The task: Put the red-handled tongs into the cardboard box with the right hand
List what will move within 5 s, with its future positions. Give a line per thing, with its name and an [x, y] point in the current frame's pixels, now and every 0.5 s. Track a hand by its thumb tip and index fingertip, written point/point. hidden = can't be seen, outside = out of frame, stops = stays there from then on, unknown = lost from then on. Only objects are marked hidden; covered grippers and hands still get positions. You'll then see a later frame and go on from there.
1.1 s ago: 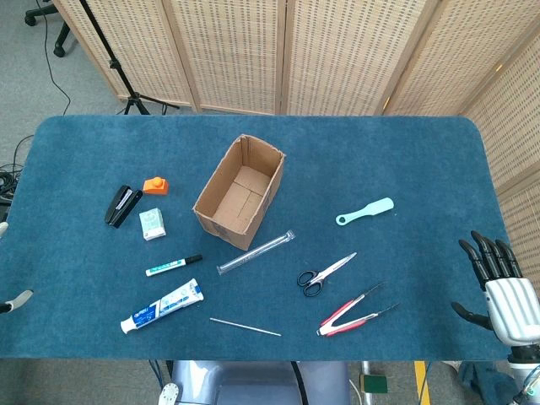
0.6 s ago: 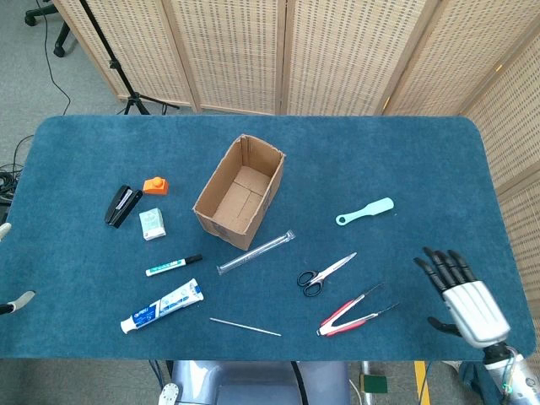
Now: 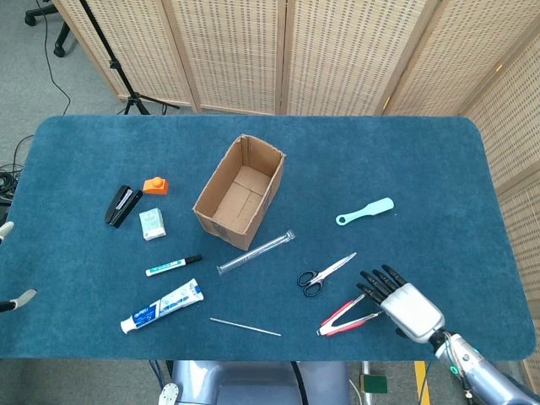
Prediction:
red-handled tongs: [353, 315] [353, 315] [355, 312] [360, 295] [359, 242] [331, 188] [296, 174] [275, 179] [253, 194] [250, 202] [250, 202]
left robot hand: [35, 290]/[13, 223] [35, 291]/[12, 223] [36, 292]/[13, 224] [36, 291]/[13, 223] [35, 291]/[12, 223] [35, 289]/[13, 222] [39, 289]/[19, 223] [41, 290]/[22, 223] [43, 290]/[25, 224] [41, 290]/[22, 223] [37, 289]/[14, 222]
right robot hand: [397, 331]/[358, 285] [381, 324]/[345, 292] [375, 314]/[348, 293] [374, 298]/[359, 281] [380, 249]/[366, 228] [349, 195]/[325, 174] [301, 179]/[287, 161] [278, 184]/[263, 157] [260, 195]/[238, 148] [292, 200]/[262, 147] [400, 249]/[393, 192]

